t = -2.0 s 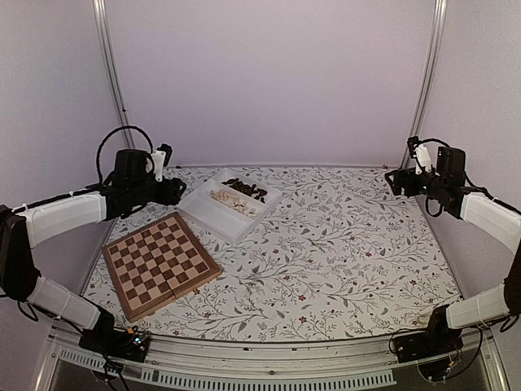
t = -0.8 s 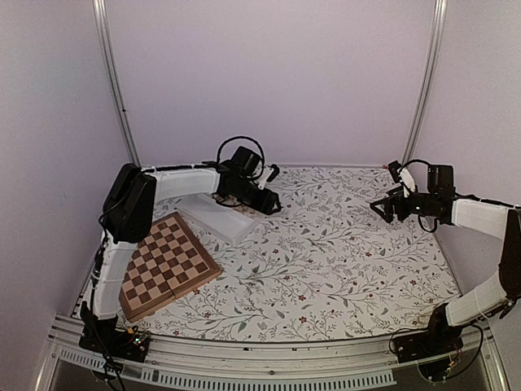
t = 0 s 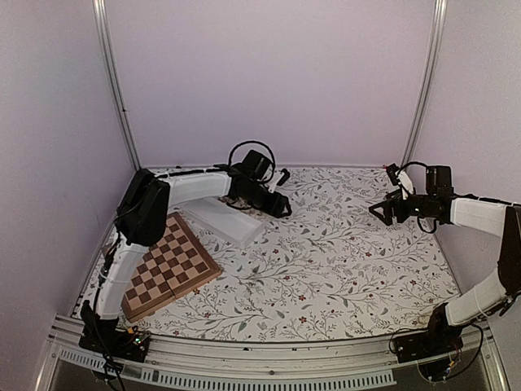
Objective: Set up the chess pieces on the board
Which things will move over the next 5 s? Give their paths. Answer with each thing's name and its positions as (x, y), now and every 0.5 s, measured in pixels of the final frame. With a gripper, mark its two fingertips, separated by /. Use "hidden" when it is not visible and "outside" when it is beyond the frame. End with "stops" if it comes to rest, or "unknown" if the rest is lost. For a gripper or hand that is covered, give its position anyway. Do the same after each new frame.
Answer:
white divided tray: (234, 207) (247, 211) (247, 211) (247, 211) (252, 212) (272, 215) (290, 219) (304, 223) stops
wooden chessboard: (160, 265) (160, 265) (160, 265) (160, 265) (160, 265) (160, 265) (160, 265) (160, 265) (160, 265) (162, 264) (180, 260)
cream chess piece: hidden hidden hidden (230, 198) (235, 199) (256, 203) (274, 206) (287, 209) stops
cream chess piece: hidden hidden hidden (237, 199) (242, 200) (264, 204) (281, 207) (294, 210) stops
small cream chess pawn: hidden hidden hidden (233, 201) (238, 202) (260, 206) (277, 210) (290, 212) stops
robot's left gripper: (276, 209)/(291, 214) (310, 226)/(323, 233) (298, 219)/(314, 228) (199, 196)/(219, 196) (209, 195)/(227, 193) (228, 200)/(244, 198) (267, 209)/(282, 209) (193, 192)/(217, 189) (118, 243)/(144, 229) (102, 278)/(121, 256) (134, 265)/(154, 245)
robot's right gripper: (371, 209)/(388, 197) (372, 206)/(390, 194) (373, 204)/(388, 193) (321, 210)/(328, 200) (323, 227)/(330, 217) (329, 225)/(336, 215) (335, 222)/(342, 213) stops

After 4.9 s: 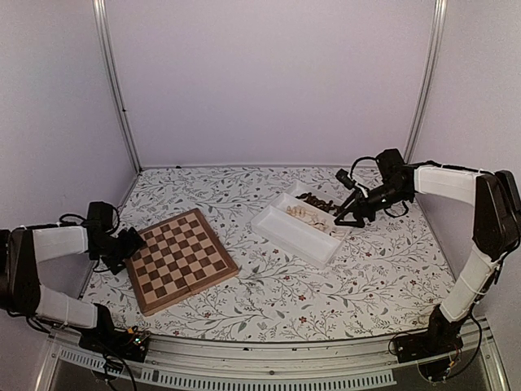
wooden chessboard: (177, 261) (197, 258) (200, 257) (212, 265) (231, 277) (251, 289) stops
cream chess piece: (289, 209) (289, 209) (289, 209) (289, 209) (291, 209) (296, 208) (296, 208) (296, 208) (296, 208) (296, 209) (295, 196)
robot's left gripper: (127, 265)/(146, 245) (141, 249)/(166, 234) (160, 230)/(185, 226) (161, 241)/(186, 238) (183, 275)/(210, 273) (195, 301)/(221, 301) (209, 220)/(234, 226) (211, 195)/(235, 199) stops
robot's right gripper: (337, 222)/(342, 210) (335, 226)/(339, 215) (329, 234)/(333, 221) (330, 236)/(333, 223) (329, 236)/(332, 224) (329, 235)/(332, 223) (322, 196)/(326, 188) (295, 199)/(299, 193) (292, 205)/(297, 200) (294, 208)/(295, 206) (295, 192)/(296, 190)

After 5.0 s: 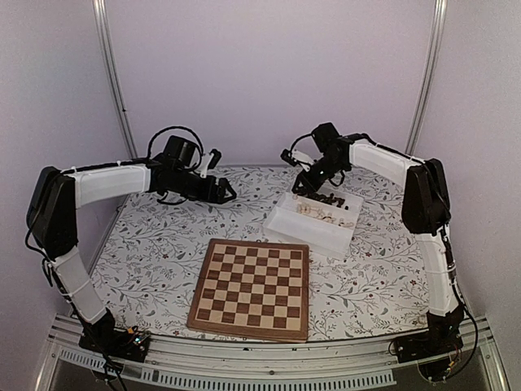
cream chess piece: (295, 196) (285, 207) (254, 284) (258, 308) (255, 308) (255, 308) (255, 308) (254, 308) (247, 306) (233, 310) (226, 316)
robot's left gripper: (214, 195)/(235, 196) (202, 190)/(224, 190) (200, 190)/(221, 189) (199, 189)/(221, 188) (203, 190)/(223, 190) (243, 244)/(257, 262) (251, 283)/(259, 299) (252, 297)/(257, 308) (244, 300)/(246, 304) (227, 310)/(229, 313) (223, 313)/(226, 317)
robot's right gripper: (295, 192)/(296, 190) (286, 201)/(287, 199) (253, 281)/(253, 278) (257, 308)/(256, 305) (258, 307)/(253, 291) (322, 231)/(323, 217) (346, 232)/(350, 221) stops

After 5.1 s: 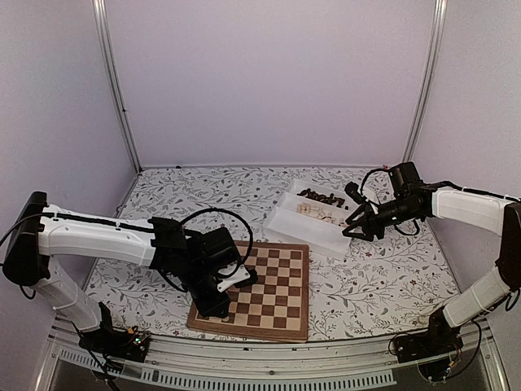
robot's left gripper: (223, 313)/(226, 318) (223, 310)/(228, 320) (238, 243)/(252, 267) (213, 178)/(232, 185) (218, 181)/(236, 189) (221, 181)/(239, 189) stops
robot's right gripper: (344, 233)/(347, 222) (344, 234)/(347, 224) (341, 201)/(345, 191) (325, 198)/(329, 194) (302, 205)/(306, 201) (301, 210)/(305, 206) (301, 209)/(305, 205) (300, 198)/(304, 195) (300, 199)/(303, 196) (299, 204)/(303, 201) (300, 206)/(305, 202)

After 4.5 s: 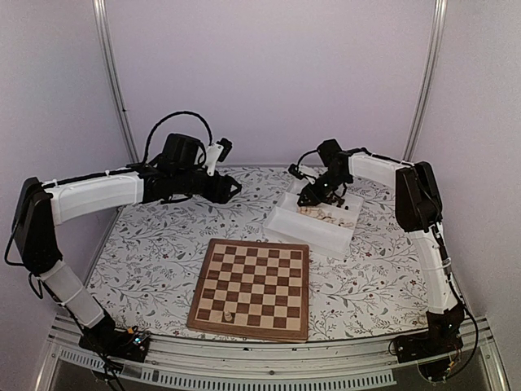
cream chess piece: (303, 208) (303, 208) (303, 208) (304, 209) (307, 200) (291, 197) (270, 197) (273, 172) (270, 174) stops
small cream chess pawn: (300, 210) (300, 210) (300, 210) (302, 212) (305, 205) (289, 204) (266, 204) (266, 180) (264, 183) stops
robot's left gripper: (224, 181)/(241, 189) (225, 181)/(242, 190) (225, 182)/(242, 190) (225, 182)/(243, 190) (225, 181)/(243, 190) (225, 182)/(242, 191) (222, 182)/(236, 188) (254, 190)/(258, 199) (269, 190)/(270, 195) stops
robot's right gripper: (299, 204)/(303, 201) (300, 206)/(305, 202) (301, 207)/(305, 204) (304, 208)/(305, 206) (308, 190)/(310, 188) (283, 227)/(283, 225) (274, 190)/(274, 187) (279, 161)/(278, 158) (276, 165)/(276, 163) (274, 170)/(274, 168) (274, 171)/(274, 169)

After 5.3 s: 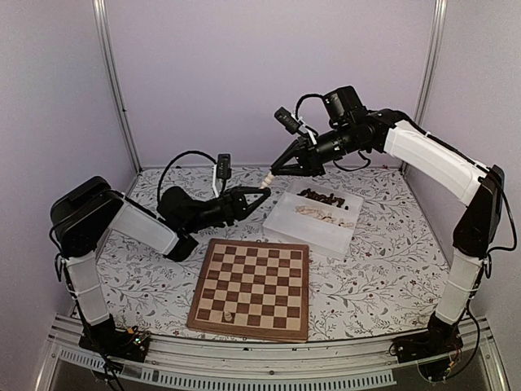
cream chess piece: (269, 178) (283, 188) (281, 245) (280, 301) (278, 323) stops
small cream chess pawn: (264, 186) (245, 157) (235, 163) (226, 169) (223, 170) (224, 171) (227, 177) (247, 211) (263, 237) (268, 237) (267, 238)
robot's left gripper: (269, 191)/(269, 192) (249, 164)/(250, 164) (226, 175)/(228, 175) (224, 177)/(225, 177) (224, 178)/(225, 178) (224, 178)/(226, 179) (227, 182)/(228, 182) (247, 215)/(248, 215) (259, 244)/(260, 244) (263, 243)/(264, 244) (265, 246)/(266, 246)
robot's right gripper: (274, 171)/(274, 169) (286, 183)/(286, 180) (276, 283)/(275, 279) (276, 312)/(274, 308) (277, 322)/(275, 318) (277, 321)/(275, 317) (274, 312)/(269, 299) (294, 223)/(293, 206) (275, 245)/(270, 225) (266, 251)/(263, 235) (267, 246)/(266, 241)

